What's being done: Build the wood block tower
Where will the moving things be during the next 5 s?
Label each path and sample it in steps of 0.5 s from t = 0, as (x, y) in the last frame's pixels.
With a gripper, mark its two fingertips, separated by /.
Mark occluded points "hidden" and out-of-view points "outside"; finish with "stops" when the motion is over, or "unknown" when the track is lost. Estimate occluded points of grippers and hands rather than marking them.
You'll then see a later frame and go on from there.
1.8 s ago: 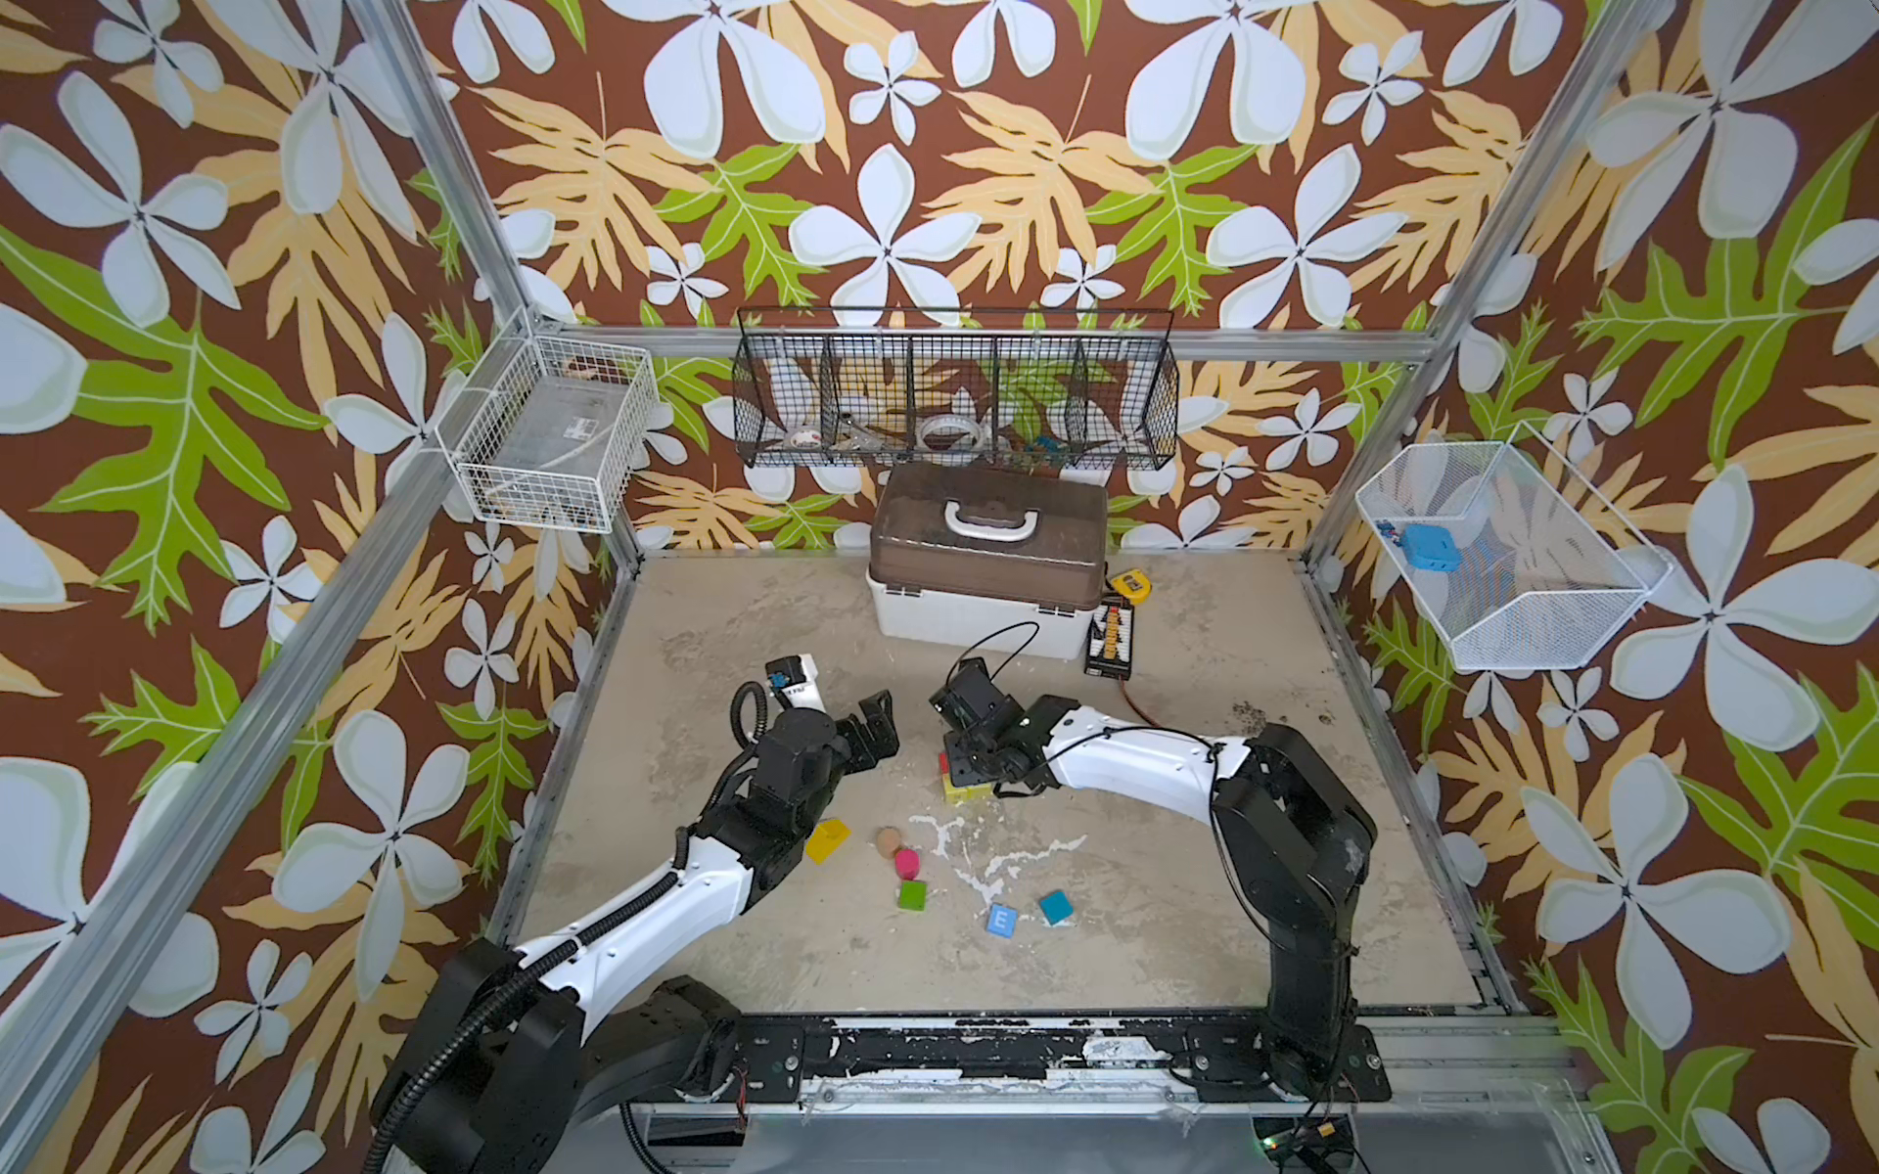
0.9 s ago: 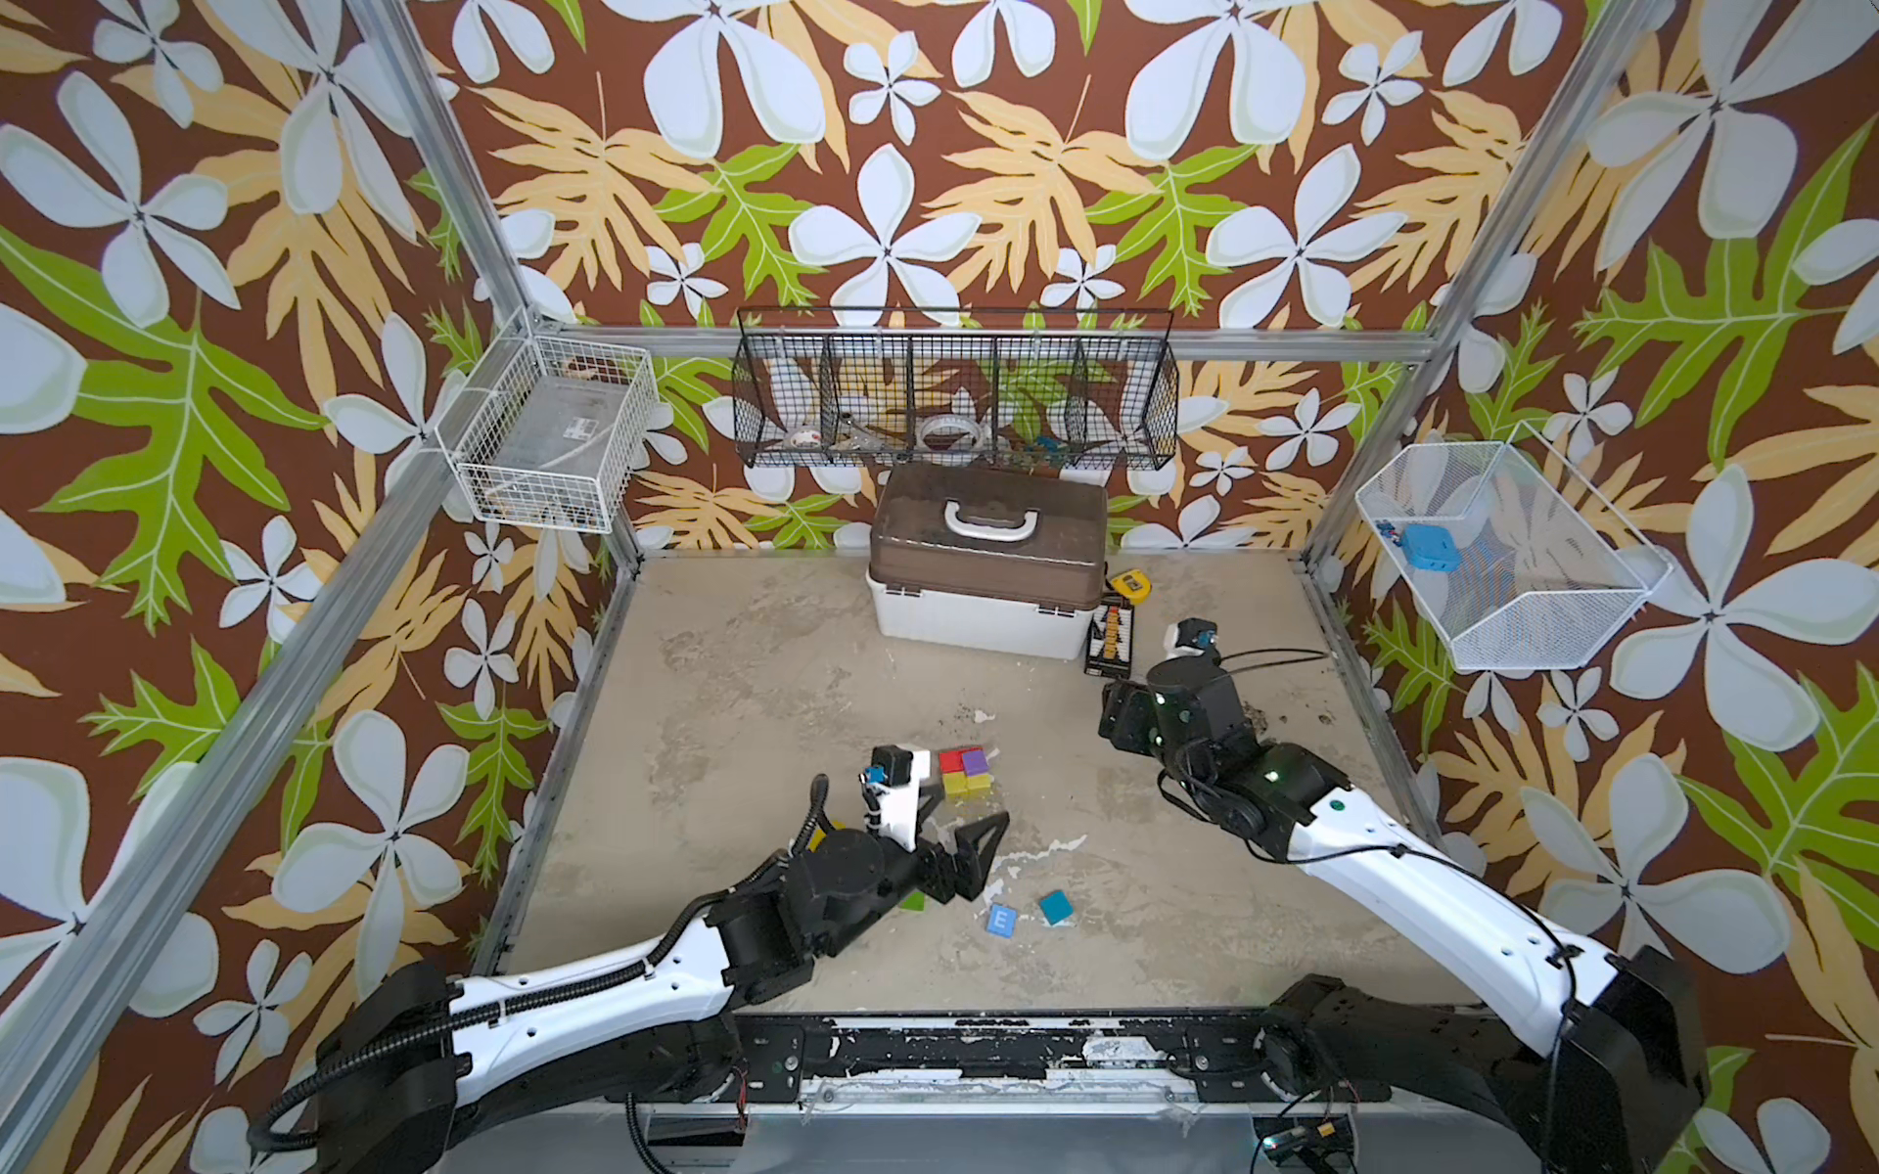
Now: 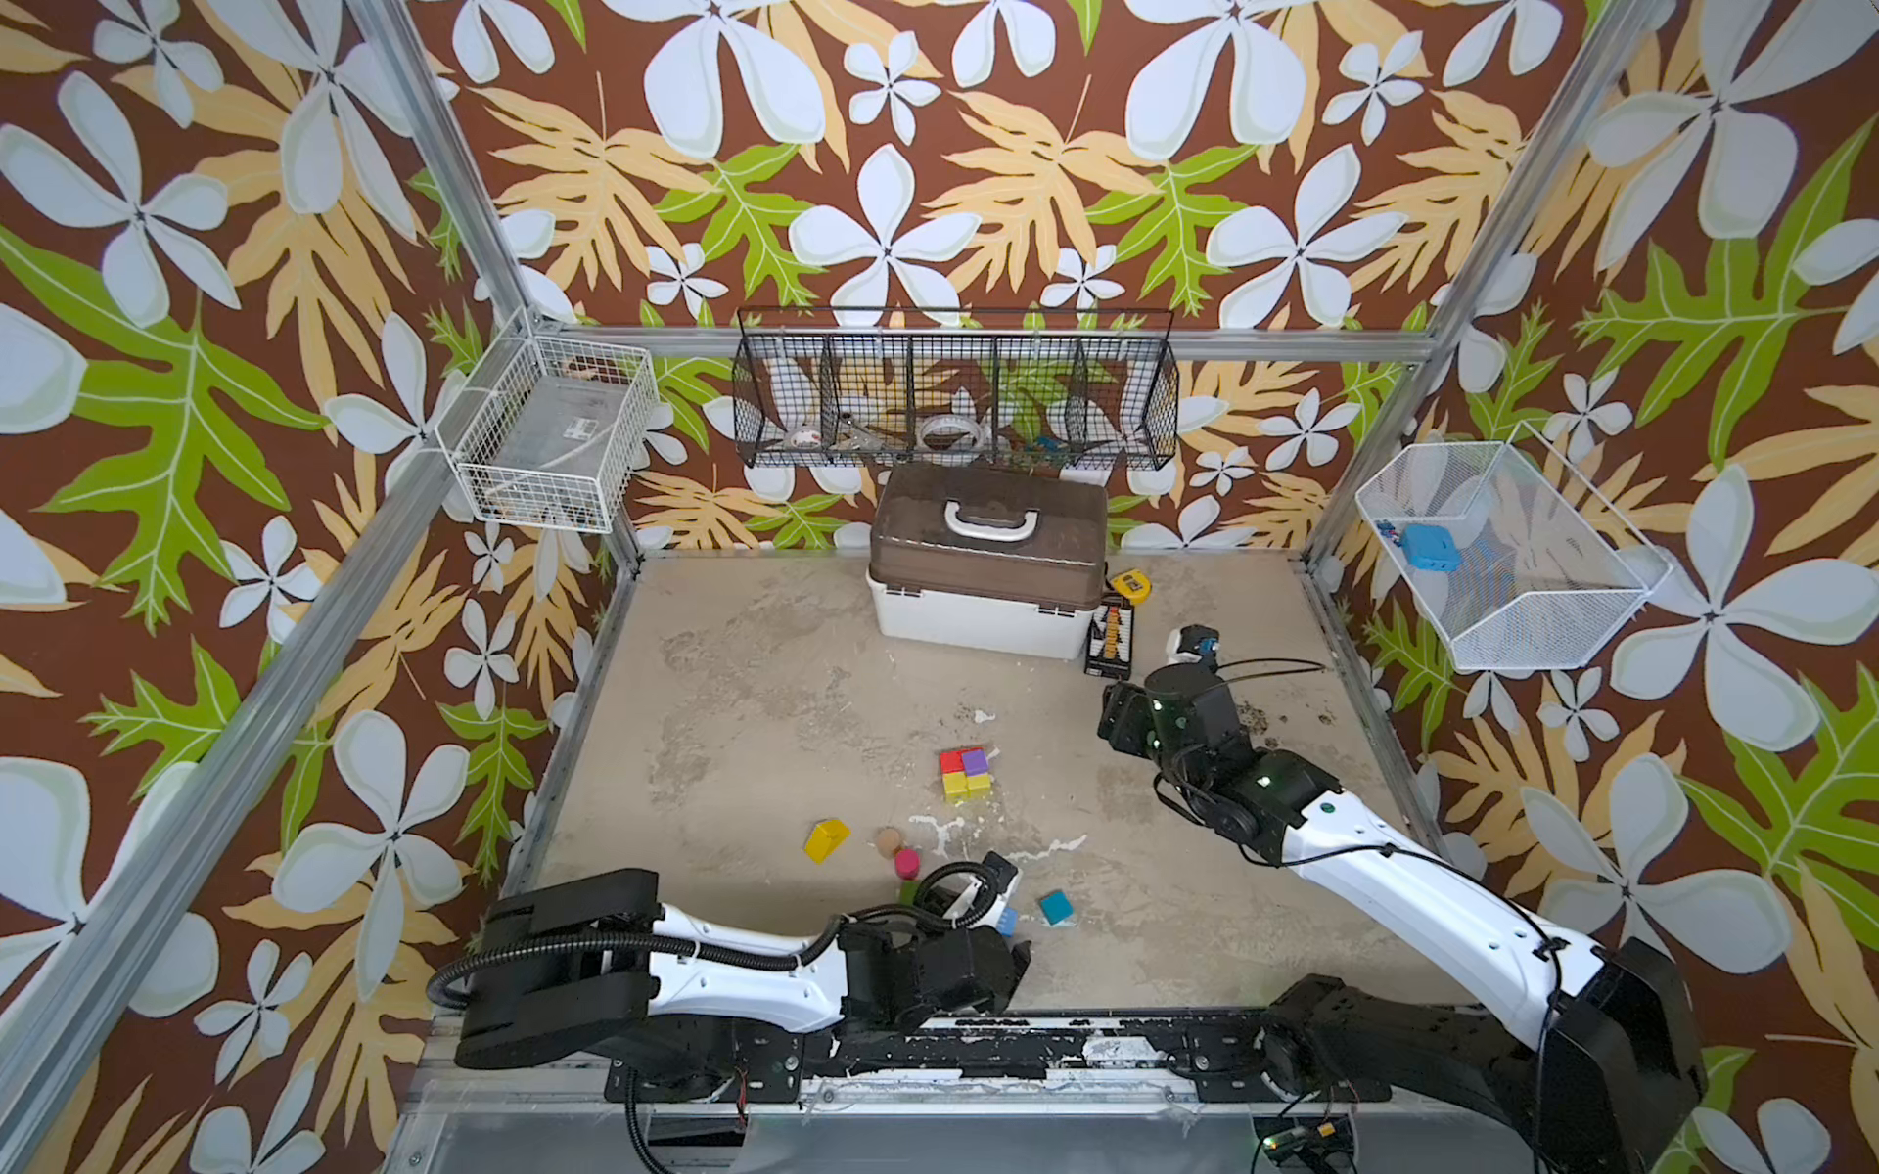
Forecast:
light blue cube: (1001, 919) hidden hidden hidden hidden hidden hidden hidden (933, 771) (946, 764) (951, 763)
robot's left gripper: (971, 904)/(1027, 948) (979, 913)/(1024, 947) (991, 920)/(1024, 944) (999, 919)/(1023, 936) (995, 870)/(1018, 883) (915, 684)/(943, 688) (922, 678)/(939, 697) (932, 737)/(937, 762) (935, 762)/(938, 785) (946, 757)/(949, 779) (947, 755)/(952, 777)
robot's right gripper: (1105, 691)/(1157, 705) (1103, 691)/(1154, 705) (1102, 691)/(1153, 705) (1102, 691)/(1153, 704) (1108, 686)/(1159, 700) (1140, 683)/(1196, 702) (1132, 689)/(1188, 707) (1114, 699)/(1166, 716) (1099, 706)/(1149, 722) stops

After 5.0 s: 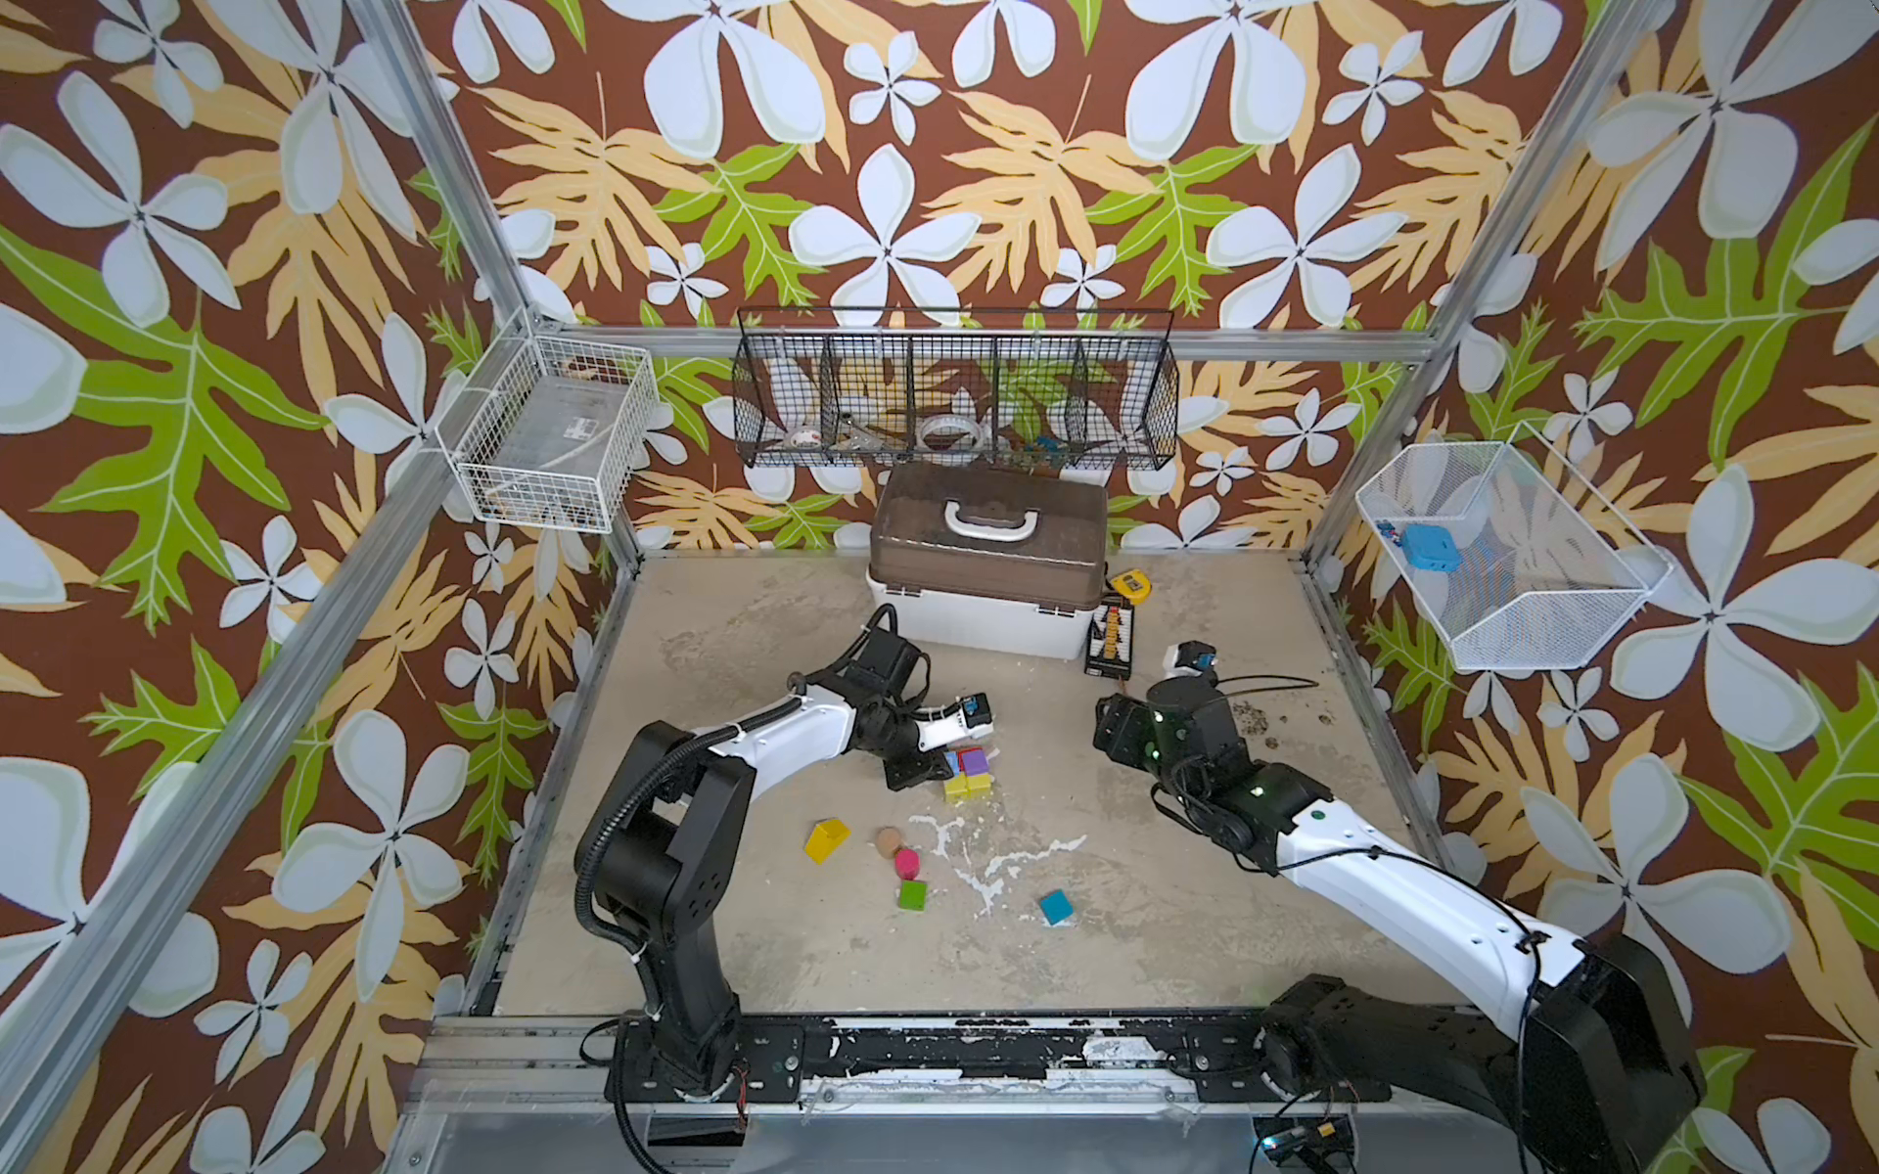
robot's left gripper: (947, 755)/(952, 777) (949, 757)/(955, 777) (952, 757)/(956, 778) (954, 757)/(958, 778) (954, 756)/(959, 780) (951, 729)/(966, 794) (865, 638)/(936, 673) (816, 722)/(881, 708) (857, 764)/(927, 754) stops
robot's right gripper: (1099, 704)/(1149, 720) (1099, 702)/(1149, 718) (1099, 701)/(1149, 717) (1099, 700)/(1148, 716) (1099, 700)/(1148, 716) (1099, 700)/(1148, 716) (1077, 709)/(1126, 723) (1042, 739)/(1087, 749) (1010, 756)/(1053, 762) stops

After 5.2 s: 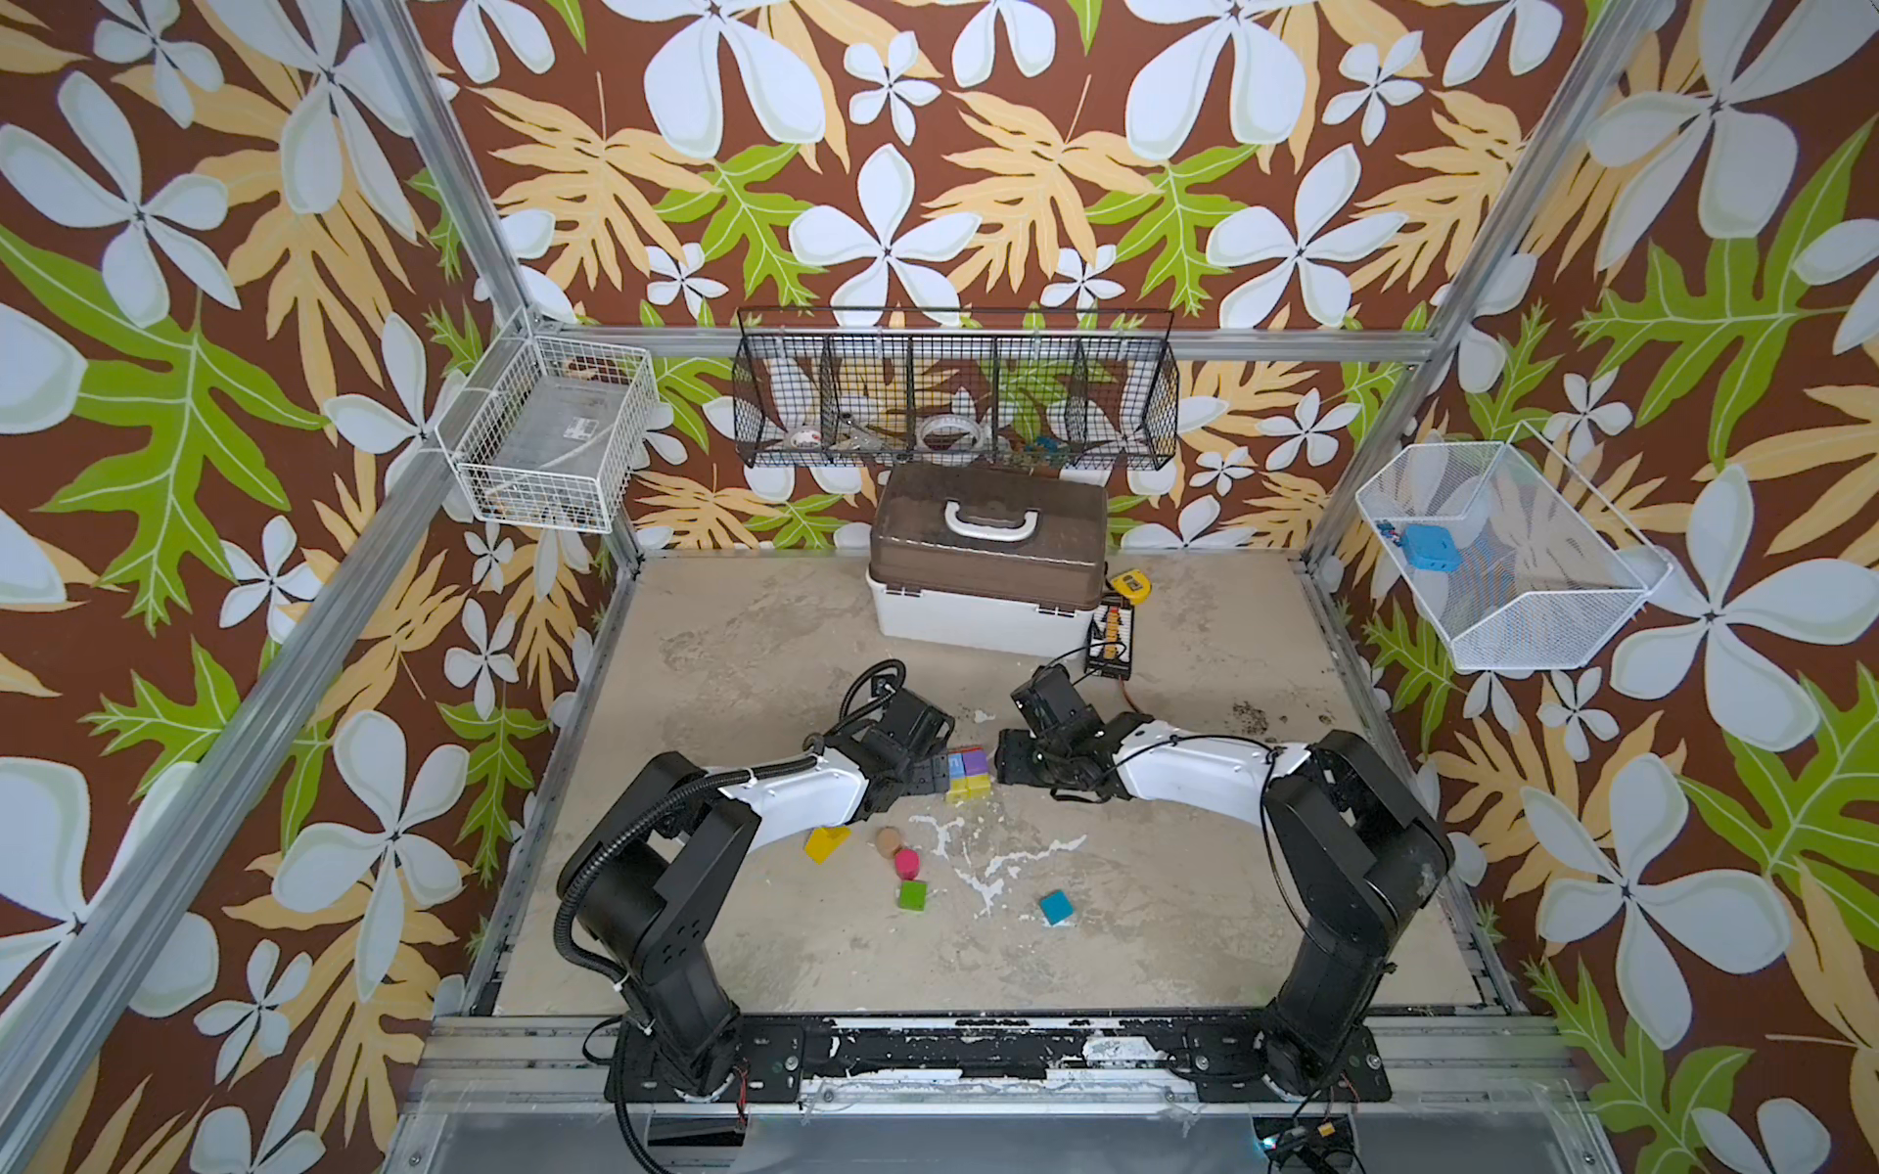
robot's left gripper: (869, 766)/(935, 761) (872, 765)/(938, 760) (858, 734)/(929, 730) (764, 752)/(839, 731) (747, 741)/(818, 714) (744, 742)/(815, 713) (745, 740)/(815, 712) (747, 740)/(818, 712) (763, 737)/(834, 713) stops
robot's right gripper: (996, 760)/(1039, 763) (994, 760)/(1037, 763) (1003, 749)/(1047, 752) (974, 776)/(1019, 769) (894, 851)/(934, 833) (890, 868)/(928, 849) (893, 865)/(917, 853) (904, 847)/(921, 839) (980, 754)/(999, 751) (989, 721)/(1007, 717) (965, 750)/(982, 744)

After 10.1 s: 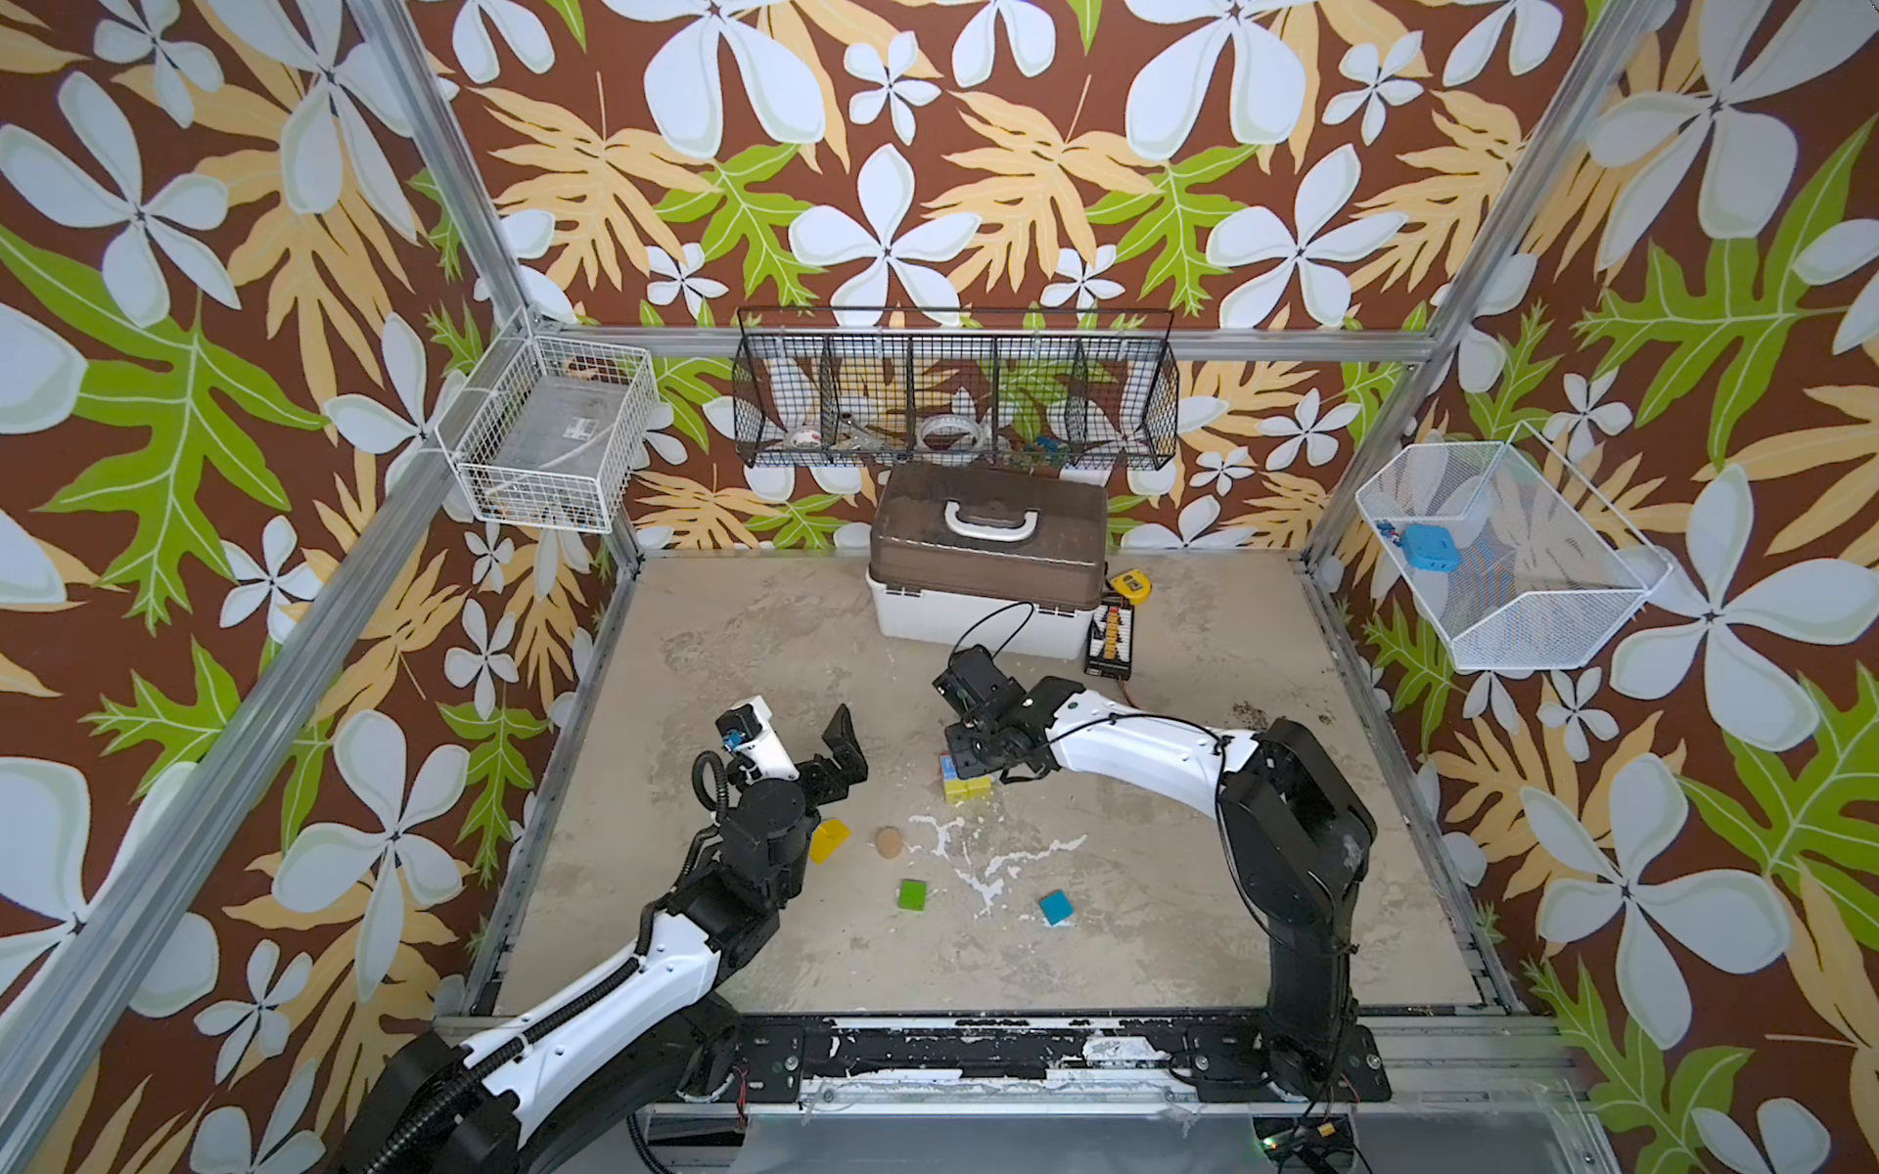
robot's left gripper: (773, 730)/(844, 709) (773, 730)/(844, 709) (773, 731)/(844, 710) (773, 731)/(844, 710) (774, 731)/(845, 710) (774, 731)/(845, 710) (774, 731)/(845, 710) (774, 731)/(845, 710) (784, 730)/(854, 712) (850, 788)/(917, 786) (845, 834)/(906, 838)
robot's right gripper: (962, 752)/(986, 744) (962, 752)/(986, 745) (959, 753)/(983, 746) (959, 751)/(983, 744) (960, 751)/(984, 744) (962, 749)/(986, 742) (960, 750)/(985, 743) (960, 752)/(984, 745) (963, 735)/(998, 725) (1061, 704)/(1103, 707) (1070, 702)/(1117, 709)

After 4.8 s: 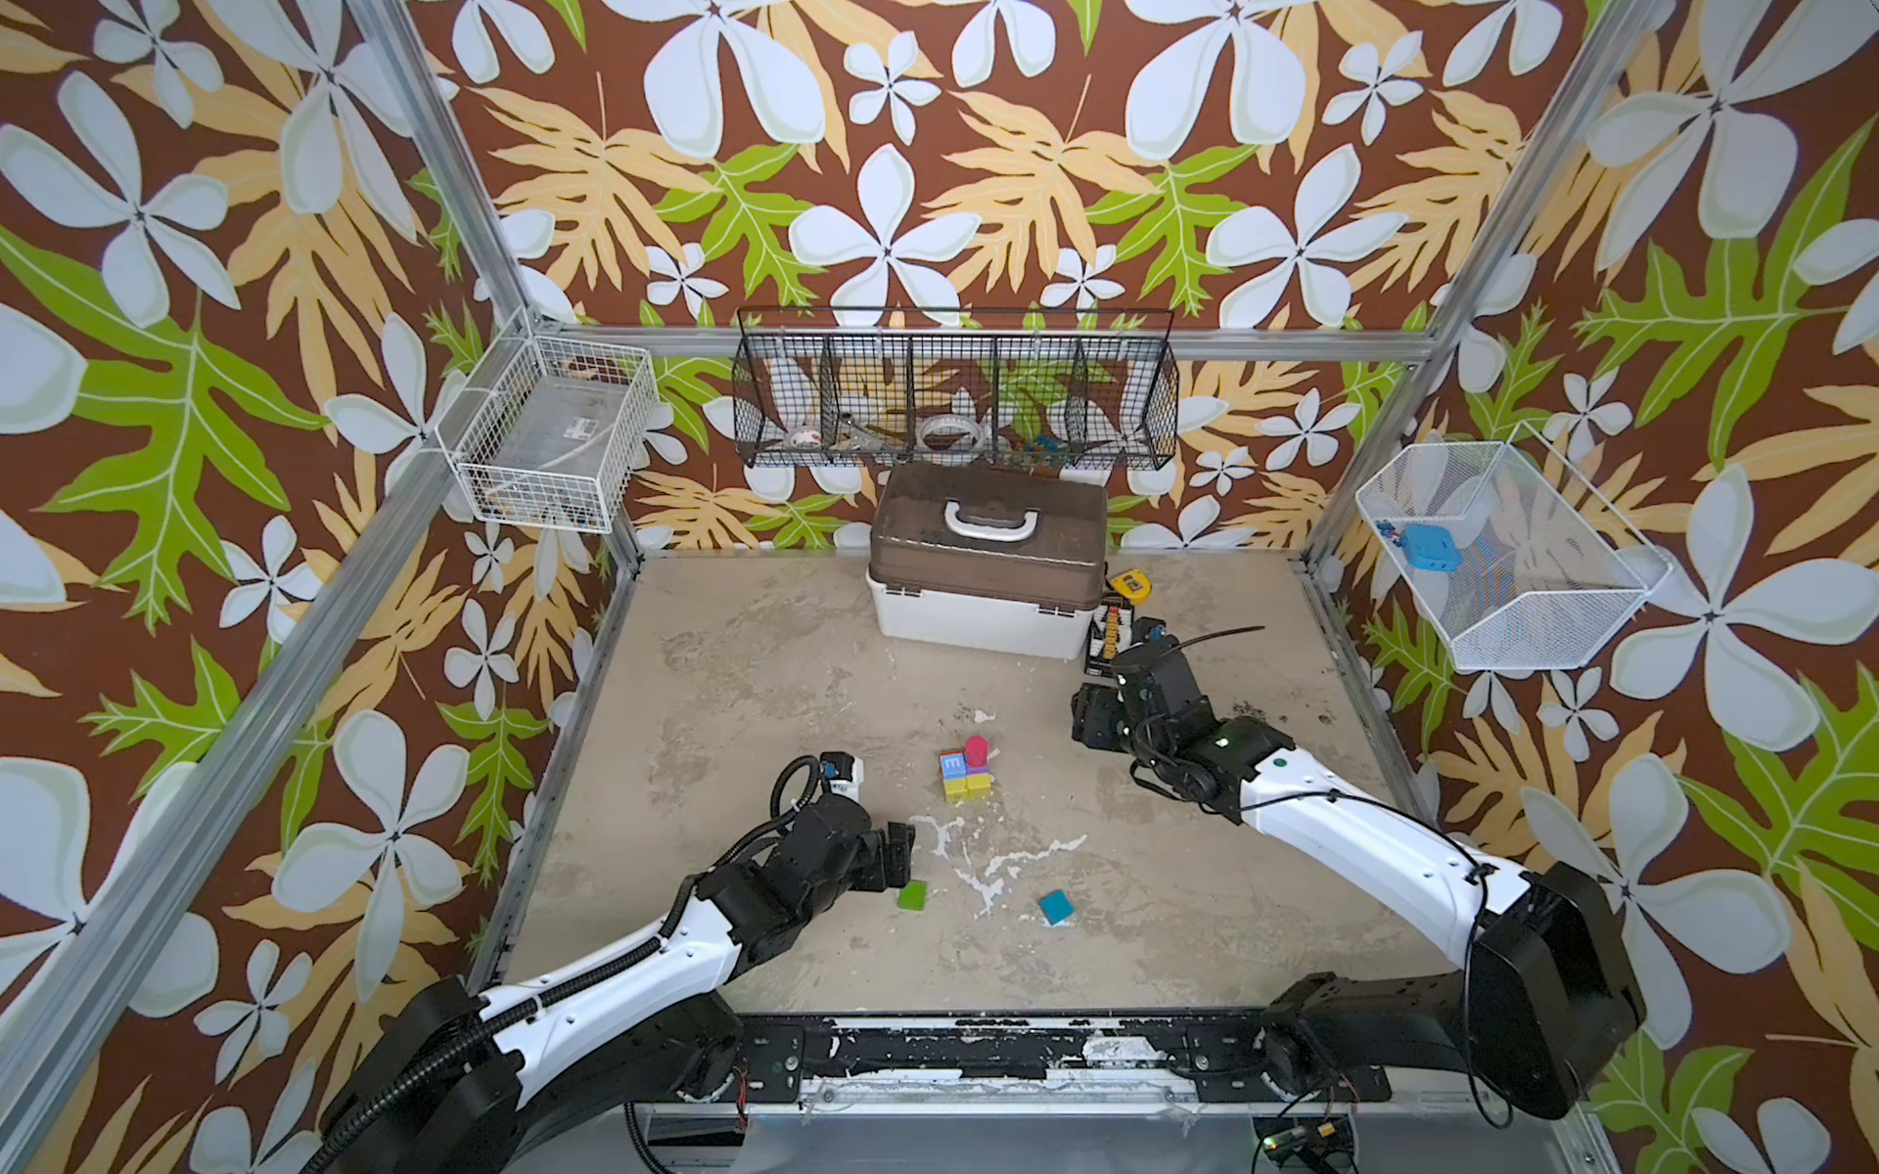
robot's left gripper: (848, 830)/(913, 833) (854, 836)/(909, 844) (869, 836)/(916, 846) (875, 840)/(910, 849) (880, 842)/(905, 849) (897, 814)/(919, 820) (950, 724)/(970, 741) (957, 727)/(964, 750) (952, 762)/(955, 785) (957, 754)/(960, 775) (955, 747)/(959, 768)

